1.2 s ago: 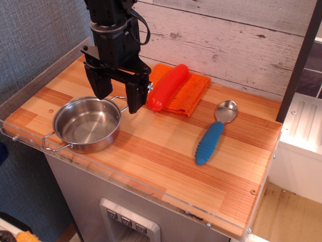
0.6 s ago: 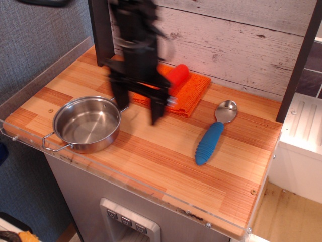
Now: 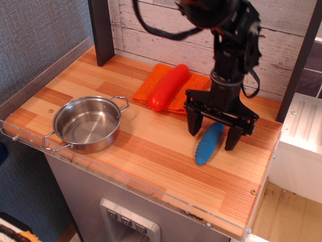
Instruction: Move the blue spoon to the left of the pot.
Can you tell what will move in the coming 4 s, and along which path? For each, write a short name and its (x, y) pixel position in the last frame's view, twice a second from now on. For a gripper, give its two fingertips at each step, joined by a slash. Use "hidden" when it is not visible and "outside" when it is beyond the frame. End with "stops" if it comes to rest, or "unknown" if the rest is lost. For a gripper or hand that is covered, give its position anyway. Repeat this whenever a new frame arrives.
blue-handled spoon: (216, 131) (215, 125) (188, 93) (106, 72) (42, 79) (39, 90) (43, 99) stops
black robot gripper: (193, 134)/(228, 149) (201, 128)/(226, 139) (179, 94)/(195, 100) (97, 74)/(113, 79) (34, 81)/(47, 86) (31, 92)/(44, 98) (31, 100)/(47, 105) (21, 75)/(46, 83) (16, 59)/(45, 70)

